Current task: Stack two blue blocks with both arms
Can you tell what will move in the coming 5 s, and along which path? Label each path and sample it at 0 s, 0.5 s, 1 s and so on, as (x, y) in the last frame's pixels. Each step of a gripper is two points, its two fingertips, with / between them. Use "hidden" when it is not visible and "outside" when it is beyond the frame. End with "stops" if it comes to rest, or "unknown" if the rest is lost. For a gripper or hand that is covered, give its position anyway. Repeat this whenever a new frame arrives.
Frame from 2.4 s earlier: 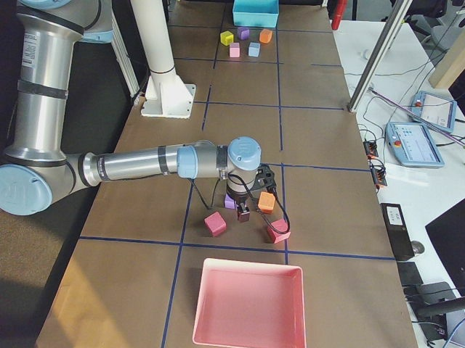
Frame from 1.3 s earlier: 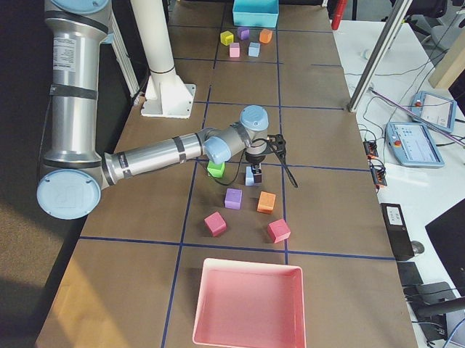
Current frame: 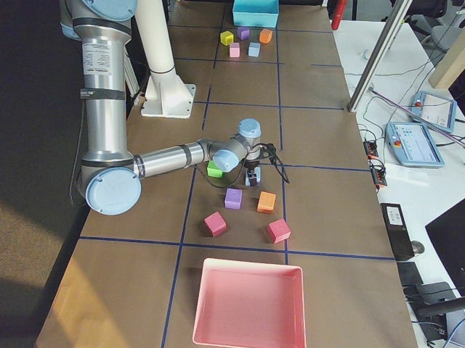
light blue block: (253, 176) (257, 165) (261, 129) (256, 105) (254, 97) stops
robot's left gripper: outside outside outside outside outside outside outside outside/(260, 4) (259, 20)/(256, 26) (258, 39)/(254, 45) (257, 44)/(253, 51)
robot's right gripper: (250, 169)/(253, 185) (255, 163)/(257, 173) (262, 117)/(262, 125) (256, 94)/(255, 101) (253, 93)/(252, 102) (263, 87)/(263, 98) (283, 104)/(286, 119) (262, 162)/(272, 180) (226, 209)/(236, 231) (220, 214)/(229, 237) (219, 217)/(227, 240)

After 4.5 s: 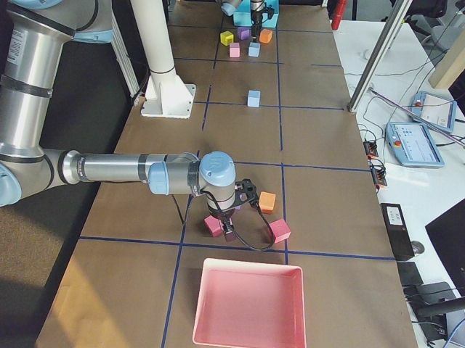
light blue block: (254, 49) (254, 49) (254, 49) (256, 52) (257, 60) (254, 76) (252, 85) (253, 87) stops
robot's left gripper: (258, 38)/(254, 44) (257, 44)/(253, 51) (256, 47)/(253, 54) (256, 51)/(254, 56) (259, 60)/(257, 64) (253, 79)/(253, 84) (253, 85)/(252, 90) (253, 86)/(252, 91) (254, 86)/(254, 92) (255, 85)/(255, 92) (257, 78)/(256, 87)

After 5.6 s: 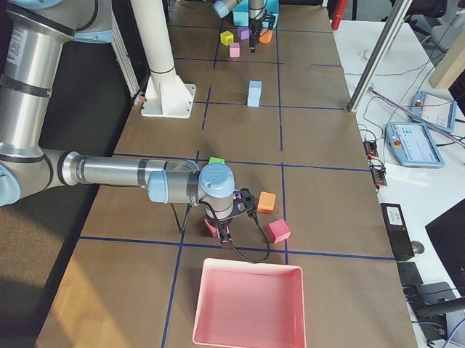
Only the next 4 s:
robot's left gripper: (256, 46)/(252, 55) (262, 7)/(257, 13) outside outside stops

